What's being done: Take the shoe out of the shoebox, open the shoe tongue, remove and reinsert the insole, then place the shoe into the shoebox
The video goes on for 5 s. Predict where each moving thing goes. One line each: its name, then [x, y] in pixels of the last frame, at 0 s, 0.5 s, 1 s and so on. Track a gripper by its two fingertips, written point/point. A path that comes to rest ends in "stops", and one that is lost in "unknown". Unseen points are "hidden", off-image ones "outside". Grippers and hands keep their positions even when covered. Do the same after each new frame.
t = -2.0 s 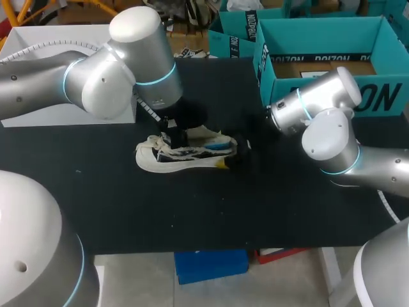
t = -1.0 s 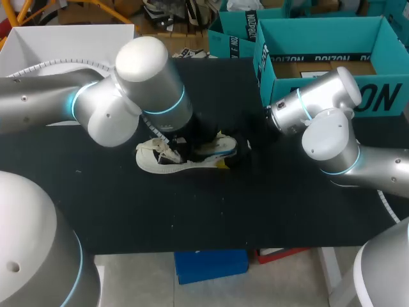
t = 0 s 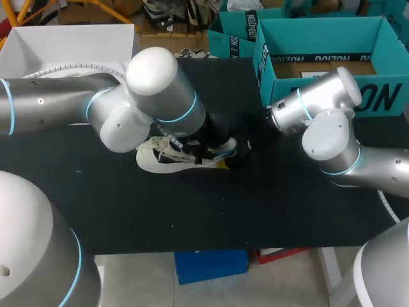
blue and white insole: [192, 154] [192, 153] [194, 150] [199, 141] [203, 131] [208, 122] [212, 112] [215, 97] [210, 87] [195, 87] [195, 88]
robot's left gripper: [214, 150]/[213, 160] [217, 149]/[217, 157] [216, 153]/[216, 155] [211, 146]/[210, 148] [219, 122]/[219, 124] [221, 92]/[220, 93] [219, 92]/[218, 94] [219, 72]/[218, 73] [207, 59]/[207, 60] [190, 59]/[189, 60] [189, 60]/[189, 61]

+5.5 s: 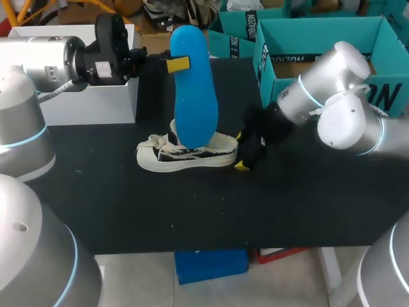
robot's right gripper: [236, 168]/[235, 146] [234, 158]/[234, 135] [223, 154]/[224, 130] [215, 152]/[216, 129] [213, 151]/[213, 128] [214, 148]/[215, 125] [222, 149]/[223, 126] [225, 152]/[225, 129] [223, 155]/[223, 131] [221, 157]/[222, 134] [221, 161]/[222, 138]

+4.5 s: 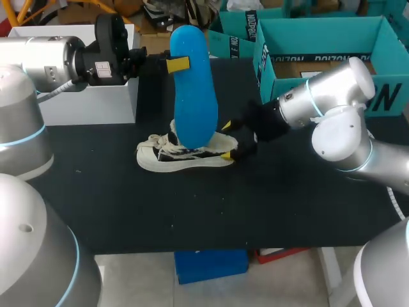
black and white canvas sneaker: [187, 151] [187, 151] [187, 151] [187, 151] [187, 151] [187, 151] [187, 151] [187, 150] [188, 147] [191, 139] [198, 113]
robot's right gripper: [221, 157]/[222, 134] [221, 161]/[222, 138] [225, 161]/[226, 138] [229, 147]/[229, 124] [217, 141]/[216, 118] [203, 142]/[202, 120] [198, 145]/[197, 124] [200, 144]/[199, 132] [200, 138]/[200, 138] [205, 128]/[205, 128] [214, 104]/[214, 104]

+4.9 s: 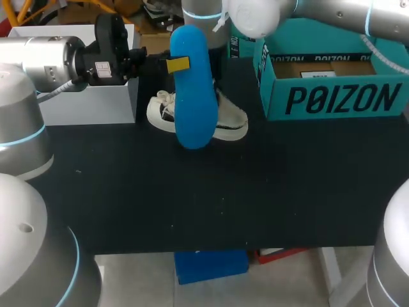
black and white canvas sneaker: [197, 114] [199, 109] [201, 114] [201, 126] [198, 135] [200, 140] stops
blue and white insole: [194, 88] [194, 88] [194, 88] [194, 88] [194, 88] [194, 88] [194, 88] [194, 88] [194, 88] [190, 91] [185, 95]
robot's left gripper: [189, 60]/[188, 61] [189, 60]/[188, 61] [189, 60]/[188, 61] [189, 60]/[188, 61] [189, 60]/[188, 61] [189, 60]/[188, 61] [189, 60]/[188, 61] [189, 60]/[188, 61] [189, 60]/[188, 61] [189, 61]/[189, 62] [183, 71]/[183, 73]
robot's right gripper: [214, 106]/[214, 106] [216, 102]/[216, 102] [215, 111]/[215, 111] [214, 129]/[215, 129] [212, 141]/[212, 141] [209, 149]/[220, 149] [201, 136]/[231, 141] [208, 114]/[237, 125] [214, 106]/[240, 121] [218, 102]/[240, 120] [230, 93]/[245, 115]

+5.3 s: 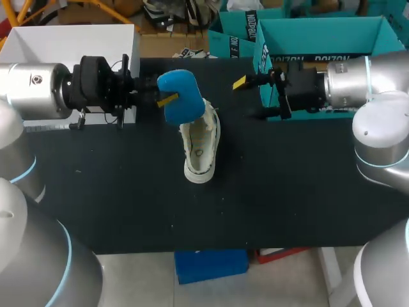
blue and white insole: [181, 97] [180, 104] [179, 111] [171, 131] [164, 150] [171, 147] [177, 144] stops
robot's left gripper: [178, 88]/[178, 91] [179, 113]/[179, 115] [179, 117]/[180, 119] [167, 163]/[168, 165] [162, 177]/[162, 179] [172, 172]/[171, 173] [178, 167]/[178, 168] stops
robot's right gripper: [233, 88]/[243, 112] [236, 88]/[242, 112] [237, 89]/[242, 113] [239, 89]/[245, 113] [236, 89]/[242, 111] [233, 94]/[238, 115] [219, 109]/[225, 130] [206, 117]/[211, 137] [192, 121]/[198, 139] [184, 131]/[189, 143] [180, 135]/[183, 143]

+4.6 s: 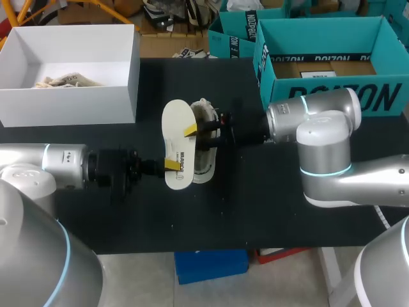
robot's left gripper: [180, 168]/[179, 169] [179, 168]/[179, 169] [179, 168]/[179, 171] [156, 164]/[148, 180] [149, 156]/[128, 169] [172, 149]/[140, 157] [185, 148]/[149, 155] [191, 149]/[154, 155] [193, 144]/[156, 151] [193, 121]/[157, 127] [194, 100]/[160, 107]
robot's right gripper: [183, 134]/[187, 144] [180, 134]/[183, 140] [182, 134]/[182, 135] stops

